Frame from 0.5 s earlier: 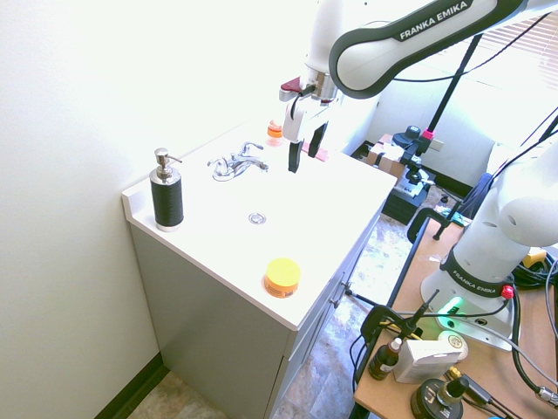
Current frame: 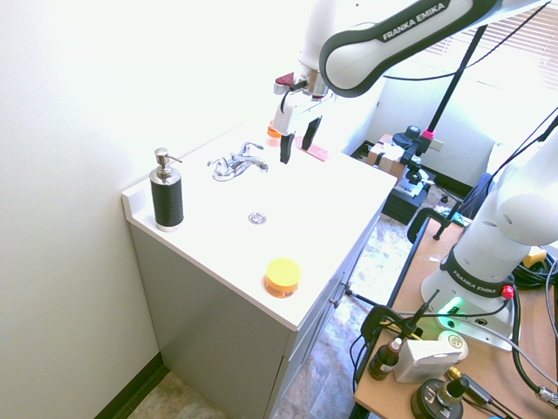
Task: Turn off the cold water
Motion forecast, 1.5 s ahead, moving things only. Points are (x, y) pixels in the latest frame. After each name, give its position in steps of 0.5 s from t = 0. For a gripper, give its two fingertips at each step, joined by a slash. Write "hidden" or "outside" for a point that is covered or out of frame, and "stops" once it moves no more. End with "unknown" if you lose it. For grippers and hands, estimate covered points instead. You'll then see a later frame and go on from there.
robot gripper: (284, 162)/(305, 149) (254, 145)/(277, 133) (249, 148)/(271, 135) (259, 150)/(281, 136)

